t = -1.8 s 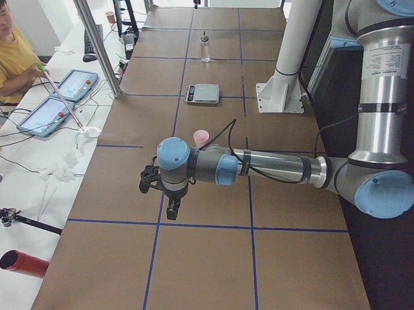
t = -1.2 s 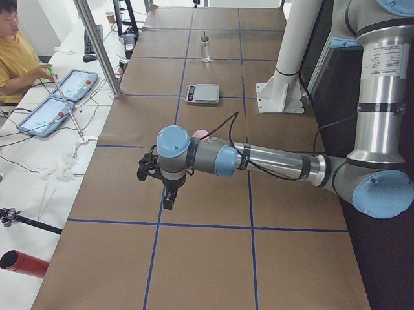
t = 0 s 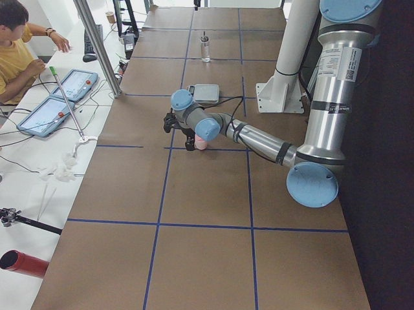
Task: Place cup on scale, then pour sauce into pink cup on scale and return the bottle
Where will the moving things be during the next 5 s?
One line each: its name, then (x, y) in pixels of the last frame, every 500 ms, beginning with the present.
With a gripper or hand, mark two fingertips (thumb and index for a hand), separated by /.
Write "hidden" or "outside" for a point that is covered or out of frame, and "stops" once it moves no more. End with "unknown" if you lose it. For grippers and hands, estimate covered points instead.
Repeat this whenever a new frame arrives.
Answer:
pink cup: (201, 139) (201, 139) (201, 139) (202, 134) (205, 114) (207, 94) (207, 85) stops
hand on the right: (61, 50)/(67, 52) (60, 41)/(65, 41) (59, 38)/(64, 37) (58, 44)/(64, 44) (59, 46)/(65, 45) (59, 48)/(65, 47) (60, 49)/(66, 47) (61, 48)/(69, 45) (61, 48)/(69, 45) (58, 50)/(65, 48) (50, 64)/(56, 63)
robot's left gripper: (193, 149)/(196, 134) (201, 150)/(203, 137) (201, 149)/(203, 139) (200, 139)/(200, 139) (198, 105)/(198, 105) (208, 88)/(208, 88) (209, 87)/(209, 86) (207, 87)/(207, 87) (206, 88)/(206, 86) (203, 83)/(203, 74) (196, 82)/(197, 73)
robot's right gripper: (198, 12)/(201, 8) (199, 14)/(201, 11) (199, 15)/(201, 12) (199, 15)/(201, 12) (199, 16)/(200, 12) (199, 17)/(200, 13) (201, 18)/(202, 14) (201, 18)/(202, 14) (201, 18)/(202, 15) (208, 23)/(209, 19) (216, 32)/(216, 28)

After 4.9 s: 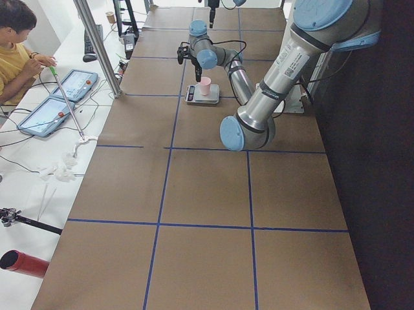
hand on the left: (38, 62)/(42, 66) (39, 63)/(43, 66) (41, 63)/(44, 67) (41, 63)/(45, 67) (37, 62)/(41, 66) (33, 61)/(36, 64) (32, 59)/(36, 63) (32, 57)/(35, 62) (31, 56)/(34, 62) (25, 76)/(27, 81) (20, 95)/(19, 101)
hand on the right: (49, 65)/(55, 65) (57, 56)/(64, 55) (66, 47)/(73, 46) (62, 44)/(69, 43) (55, 48)/(61, 47) (47, 52)/(53, 54) (49, 52)/(54, 53) (50, 51)/(55, 52) (51, 51)/(56, 51) (49, 56)/(53, 56) (46, 61)/(50, 61)
robot's left gripper: (198, 82)/(198, 73) (187, 91)/(188, 82) (179, 97)/(182, 88) stops
robot's right gripper: (215, 31)/(215, 27) (218, 44)/(219, 37) (214, 47)/(215, 39) (215, 50)/(215, 43) (213, 51)/(213, 44) (211, 53)/(212, 46) (210, 52)/(211, 46) (210, 54)/(212, 47) (209, 54)/(210, 46) (205, 55)/(207, 47) (204, 55)/(206, 48)

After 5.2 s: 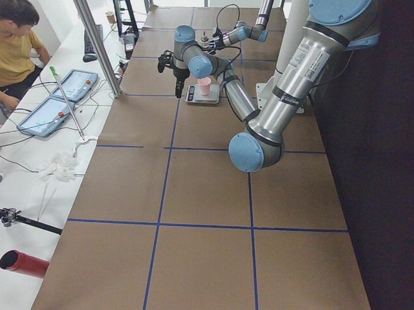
hand on the left: (18, 103)/(16, 108) (21, 100)/(20, 105) (24, 97)/(23, 101) outside outside outside outside outside outside outside outside
robot's left gripper: (179, 98)/(182, 88) (180, 97)/(182, 88) (180, 97)/(182, 87) (180, 97)/(182, 87) (180, 97)/(182, 87) (179, 97)/(181, 87) (175, 101)/(178, 91) (171, 108)/(176, 98) stops
robot's right gripper: (204, 57)/(205, 49) (203, 58)/(204, 51) (202, 55)/(202, 50) (201, 53)/(201, 47) (201, 55)/(199, 49) (200, 59)/(198, 50) (200, 63)/(197, 53) stops

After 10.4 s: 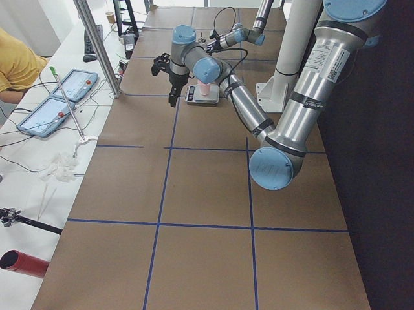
robot's left gripper: (173, 107)/(178, 97) (173, 106)/(178, 97) (173, 107)/(178, 97) (173, 107)/(178, 97) (170, 110)/(176, 101) (168, 114)/(175, 105) (149, 141)/(158, 130) (132, 182)/(145, 166) (145, 207)/(157, 187) (152, 218)/(163, 197) (165, 224)/(175, 202)
robot's right gripper: (201, 58)/(202, 53) (202, 58)/(204, 51) (209, 55)/(210, 48) (214, 52)/(215, 45) (218, 46)/(217, 39) (211, 35)/(211, 29) (201, 22)/(200, 15) (200, 11)/(199, 5) (203, 7)/(203, 2) (203, 5)/outside (202, 4)/outside

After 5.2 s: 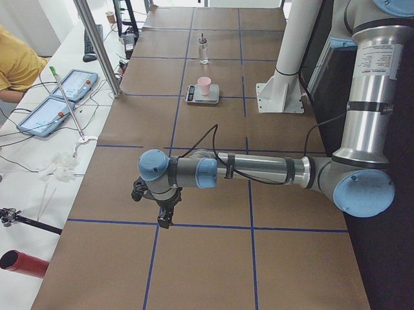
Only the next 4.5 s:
robot's left gripper: (170, 223)/(178, 201) (178, 218)/(184, 195) (179, 217)/(186, 195) (179, 215)/(183, 192) (175, 218)/(180, 195) stops

